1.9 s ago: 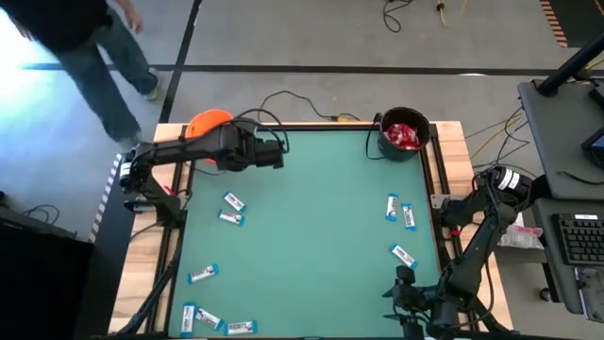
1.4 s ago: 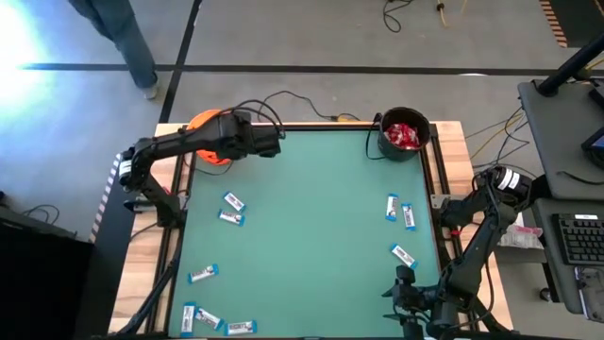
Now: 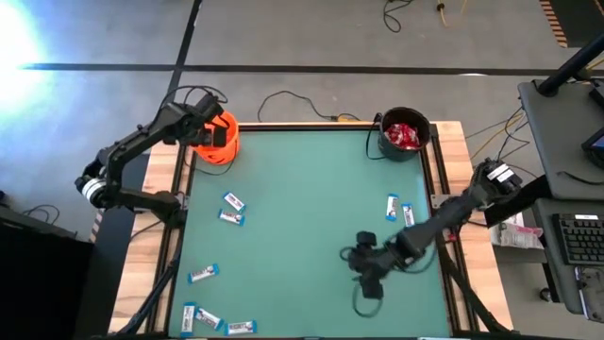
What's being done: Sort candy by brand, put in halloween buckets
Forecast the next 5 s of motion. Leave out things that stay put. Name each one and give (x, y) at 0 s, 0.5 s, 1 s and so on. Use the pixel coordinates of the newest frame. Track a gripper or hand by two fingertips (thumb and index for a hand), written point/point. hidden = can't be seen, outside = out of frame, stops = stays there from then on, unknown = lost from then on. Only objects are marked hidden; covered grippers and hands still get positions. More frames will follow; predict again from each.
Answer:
orange halloween bucket: (215, 138) (214, 137) (212, 136) (207, 135) (210, 136) (223, 141) (228, 144) stops
white and blue Hershey's candy bar: (231, 217) (231, 217) (231, 217) (231, 217) (231, 217) (231, 217) hidden hidden hidden hidden (267, 231)
robot's left gripper: (196, 141)/(203, 141) (209, 131)/(216, 131) (213, 136)/(219, 137) (208, 141)/(215, 143) (213, 140)/(225, 145) (219, 128)/(231, 135) (236, 170)/(247, 182) (227, 209)/(234, 221) (233, 216)/(241, 227) (259, 221)/(264, 233) (263, 225)/(269, 237)
robot's right gripper: (354, 281)/(352, 265) (341, 251)/(339, 237) (358, 243)/(355, 229) (366, 239)/(365, 224) (367, 236)/(365, 221) (363, 236)/(362, 221) (365, 244)/(364, 229) (362, 256)/(360, 241) (366, 259)/(364, 245) (361, 255)/(360, 240) (357, 253)/(356, 238)

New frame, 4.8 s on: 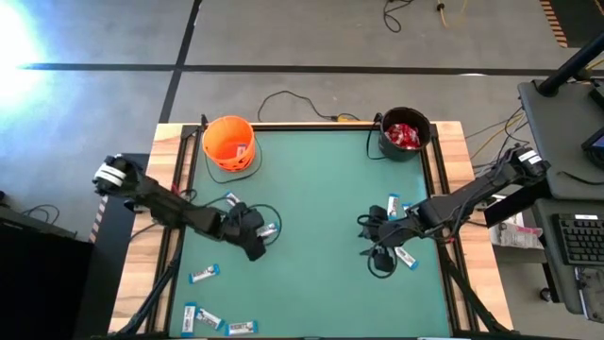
white and blue Hershey's candy bar: (265, 230) (270, 231) (275, 232) (278, 233) (276, 223) (273, 215) (273, 215) (274, 217) (275, 216) (271, 214) (263, 204)
robot's left gripper: (263, 224)/(268, 236) (266, 227)/(272, 238) (270, 227)/(277, 238) (274, 232)/(276, 236) (277, 229)/(278, 233) (274, 223)/(277, 227) (275, 204)/(278, 216) (279, 212)/(281, 224) (275, 216)/(277, 225) (272, 219)/(273, 223) (270, 210)/(271, 215)
robot's right gripper: (360, 253)/(359, 238) (351, 252)/(349, 235) (342, 244)/(340, 227) (332, 233)/(331, 215) (328, 229)/(327, 212) (319, 243)/(319, 228) (315, 246)/(315, 231) (318, 247)/(318, 232) (328, 248)/(328, 233) (323, 232)/(323, 220) (318, 226)/(317, 217)

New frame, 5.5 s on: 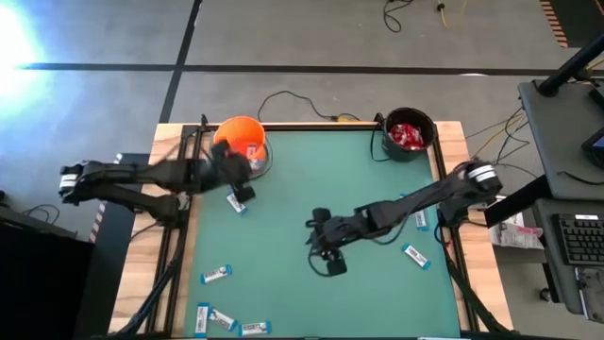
white and blue Hershey's candy bar: (251, 164) hidden hidden hidden (244, 152) hidden (244, 152) stops
white and blue Hershey's candy bar: (416, 256) (416, 256) (416, 256) (416, 256) hidden hidden (416, 256) (416, 256) hidden hidden (366, 322)
robot's left gripper: (252, 162)/(255, 167) (229, 131)/(233, 134) (236, 141)/(240, 144) (234, 140)/(245, 146) (251, 127)/(266, 131) (287, 159)/(303, 167) (332, 241)/(344, 254) (350, 283)/(356, 294) (349, 280)/(353, 288) (357, 281)/(361, 289) (368, 304)/(370, 316)
robot's right gripper: (309, 252)/(307, 243) (318, 264)/(315, 257) (336, 277)/(332, 268) (361, 277)/(356, 267) (379, 280)/(377, 269) (403, 297)/(401, 285) (407, 277)/(409, 261) (417, 268)/(421, 252) (420, 247)/(424, 240) (411, 269)/(411, 269) (403, 300)/(403, 300)

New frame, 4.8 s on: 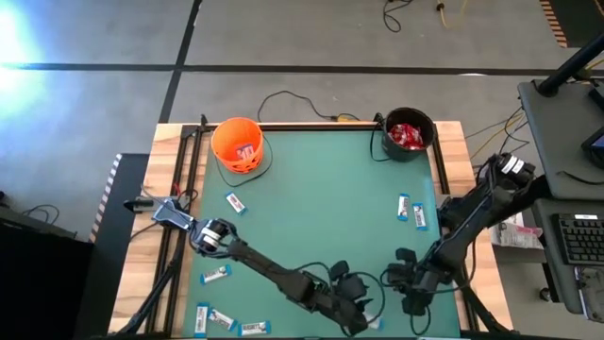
white and blue Hershey's candy bar: (370, 320) (361, 324) (350, 314) (340, 293) (327, 283) (316, 278) (317, 277) (318, 277) (313, 273) (289, 207) (260, 150)
robot's left gripper: (370, 290)/(373, 300) (364, 326)/(364, 338) (357, 320)/(358, 327) (338, 290)/(339, 296) (321, 268)/(325, 280) (313, 262)/(317, 277) (320, 271)/(324, 286) (316, 268)/(321, 279) (319, 271)/(321, 277) (297, 204)/(300, 209) (263, 142)/(267, 145)
robot's right gripper: (395, 291)/(395, 291) (404, 302)/(404, 302) (403, 302)/(403, 302) (402, 302)/(402, 302) (401, 309)/(401, 309) (396, 325)/(396, 325) (382, 331)/(382, 331) (370, 323)/(370, 323) (371, 281)/(371, 281) (347, 239)/(347, 239) (374, 210)/(374, 210)

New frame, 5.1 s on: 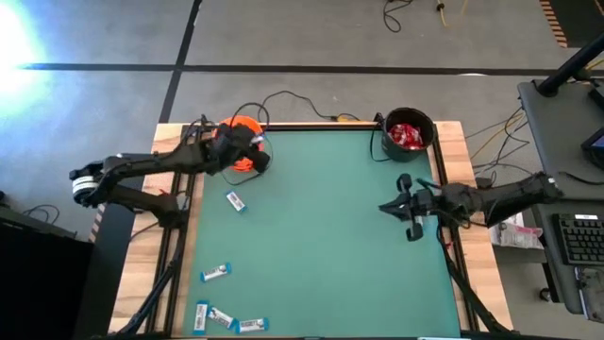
orange halloween bucket: (238, 144) (239, 144) (240, 144) (235, 141) (231, 139) stops
white and blue Hershey's candy bar: (254, 140) (253, 137) (254, 135) (245, 141) (237, 146) (238, 144) stops
human hand: outside outside (588, 314)/(589, 297) (581, 300)/(593, 281) (574, 287)/(596, 266) outside outside outside outside outside outside
robot's left gripper: (256, 138)/(260, 141) (243, 132)/(248, 134) (252, 141)/(257, 143) (254, 134)/(259, 136) (236, 136)/(241, 138) (230, 130)/(237, 133) (247, 141)/(262, 152) (244, 190)/(261, 192) (235, 199)/(251, 195) (232, 201)/(248, 196) (226, 208)/(243, 203)

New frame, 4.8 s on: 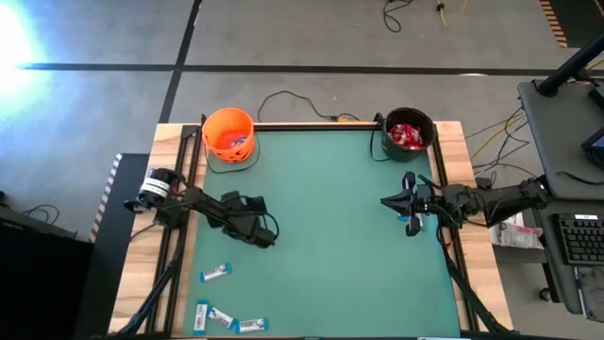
white and blue Hershey's candy bar: hidden hidden hidden hidden hidden hidden (237, 144) hidden (233, 144) (229, 144) (223, 144)
robot's left gripper: (228, 203)/(245, 199) (228, 206)/(244, 202) (239, 201)/(246, 200) (247, 202)/(253, 202) (237, 144)/(243, 144) (234, 126)/(239, 126) (232, 131)/(241, 131) (247, 121)/(262, 127) (323, 192)/(334, 203) (308, 215)/(318, 224) (268, 216)/(278, 226)

